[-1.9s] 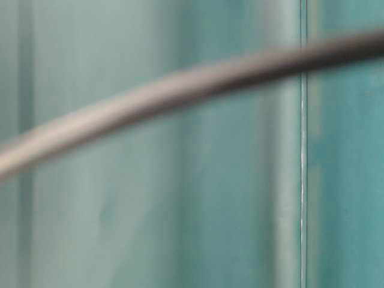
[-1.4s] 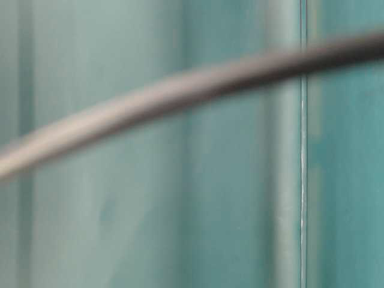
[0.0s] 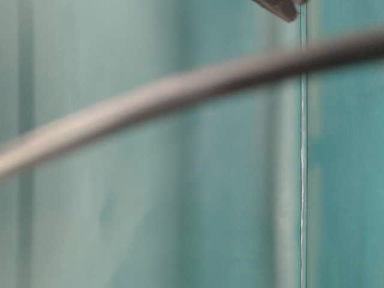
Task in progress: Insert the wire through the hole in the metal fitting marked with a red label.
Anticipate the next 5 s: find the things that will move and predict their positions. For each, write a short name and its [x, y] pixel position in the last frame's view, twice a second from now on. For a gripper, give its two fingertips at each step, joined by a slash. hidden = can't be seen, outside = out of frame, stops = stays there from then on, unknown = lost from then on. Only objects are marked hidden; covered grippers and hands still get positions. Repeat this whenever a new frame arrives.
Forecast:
left gripper: [293, 20]/[302, 3] [328, 30]/[340, 14] [362, 40]/[377, 25] [377, 43]/[383, 29] [383, 45]/[383, 34] [383, 53]/[383, 44] [383, 53]/[383, 46] [383, 51]/[383, 46] [383, 51]/[383, 48] [365, 52]/[369, 48] [343, 48]/[352, 43]

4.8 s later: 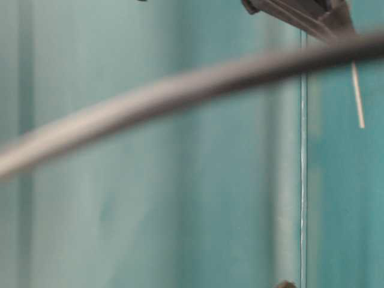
thin white wire: [357, 90] [348, 82] [345, 63] [365, 52] hidden hidden hidden hidden hidden hidden hidden
left gripper: [348, 52]/[356, 48] [338, 43]/[347, 37] [338, 21]/[348, 14] [356, 8]/[365, 3] outside outside outside outside outside outside outside

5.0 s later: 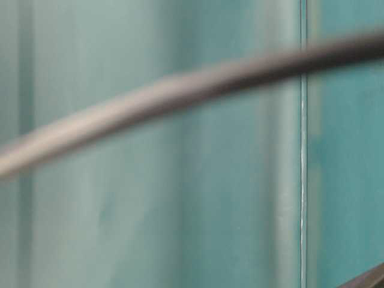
left gripper: outside outside outside outside outside outside [383, 69]/[383, 63] [383, 83]/[383, 77] [383, 88]/[383, 82] [383, 88]/[383, 78] [383, 87]/[383, 73]
right gripper: [383, 251]/[383, 281] [383, 247]/[383, 277] [383, 244]/[383, 274] [383, 242]/[383, 272] [383, 240]/[383, 270] [383, 239]/[383, 269] [383, 231]/[383, 260] [383, 221]/[383, 246] [383, 219]/[383, 238] [383, 223]/[383, 238] [383, 229]/[383, 238]

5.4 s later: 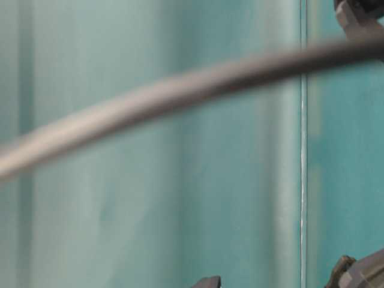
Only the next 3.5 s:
left gripper: [383, 87]/[383, 69] [383, 60]/[383, 30] [383, 58]/[383, 27] [383, 55]/[383, 24] [383, 55]/[383, 24] [383, 55]/[383, 24] [383, 49]/[383, 18] [377, 47]/[383, 17]

